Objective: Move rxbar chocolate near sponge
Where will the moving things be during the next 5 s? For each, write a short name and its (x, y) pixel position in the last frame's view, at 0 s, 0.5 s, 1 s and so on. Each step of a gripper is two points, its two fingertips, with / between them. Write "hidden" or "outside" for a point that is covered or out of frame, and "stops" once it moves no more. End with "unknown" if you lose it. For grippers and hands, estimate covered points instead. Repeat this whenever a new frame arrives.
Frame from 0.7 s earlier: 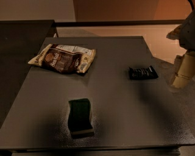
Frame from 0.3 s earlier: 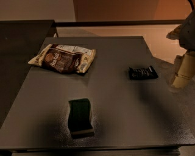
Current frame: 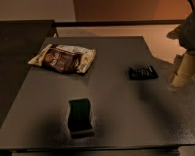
robot gripper: (170, 89)/(167, 36) (164, 86)/(162, 39) (160, 83)/(159, 40) (158, 82)/(156, 43) (155, 85)/(152, 48) (154, 88)/(152, 51) (151, 88)/(150, 53) (147, 87)/(147, 55) (142, 83)/(142, 59) (139, 78)/(138, 64) (137, 73)/(137, 65)

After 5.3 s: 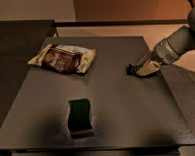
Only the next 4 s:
black chocolate RXBAR: (142, 71) (137, 71) (130, 74) (125, 81) (119, 89) (115, 96) (111, 100) (109, 103) (106, 105)
robot gripper: (136, 73)/(136, 65) (131, 74)/(131, 65) (123, 76)/(123, 67) (117, 84)/(118, 74) (112, 92)/(113, 81) (107, 99)/(108, 87) (103, 104)/(104, 91) (100, 106)/(102, 93) (98, 109)/(99, 96)

